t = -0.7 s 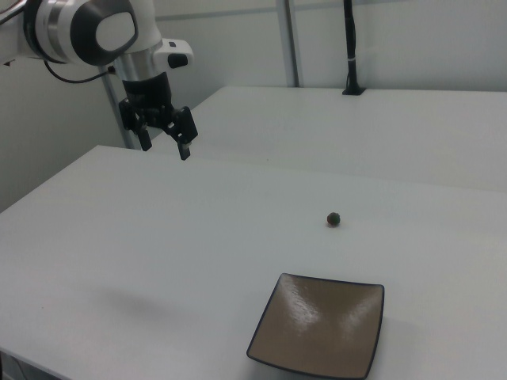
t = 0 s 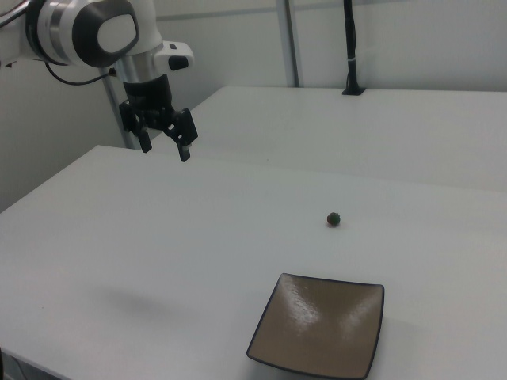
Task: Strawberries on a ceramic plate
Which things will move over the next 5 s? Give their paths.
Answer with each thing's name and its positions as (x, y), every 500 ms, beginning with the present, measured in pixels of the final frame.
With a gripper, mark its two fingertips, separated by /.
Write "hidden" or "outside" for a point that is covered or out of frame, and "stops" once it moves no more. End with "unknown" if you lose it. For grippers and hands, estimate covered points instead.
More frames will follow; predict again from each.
gripper: (185, 159)/(150, 151) (186, 160)/(150, 152) (194, 167)/(160, 158) (231, 160)/(200, 150) (268, 159)/(240, 147) (302, 172)/(269, 166) (326, 187)/(292, 184) (339, 201)/(306, 199) (344, 211)/(311, 210) (346, 218)/(317, 218) (340, 219)/(329, 219)

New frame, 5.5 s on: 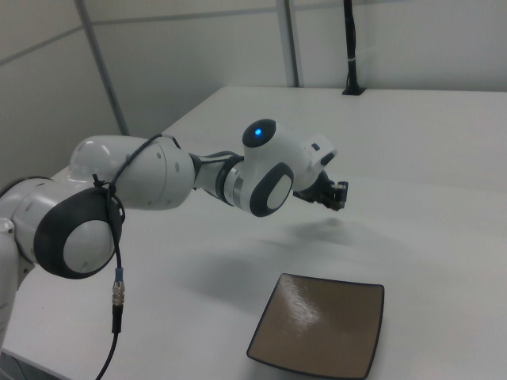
small red and green strawberry: (334, 204) (323, 212) (311, 220) (300, 230) (303, 265) (305, 299) (310, 311) (315, 322) (320, 333) stops
gripper: (342, 205)/(330, 206) (338, 196)/(326, 196) (319, 202)/(305, 201) (310, 233)/(294, 232) (308, 273)/(291, 274) (315, 299)/(299, 302) (330, 320)/(314, 325) (340, 322)/(313, 329) (324, 264)/(275, 267) (261, 195)/(211, 186) (203, 164)/(158, 152)

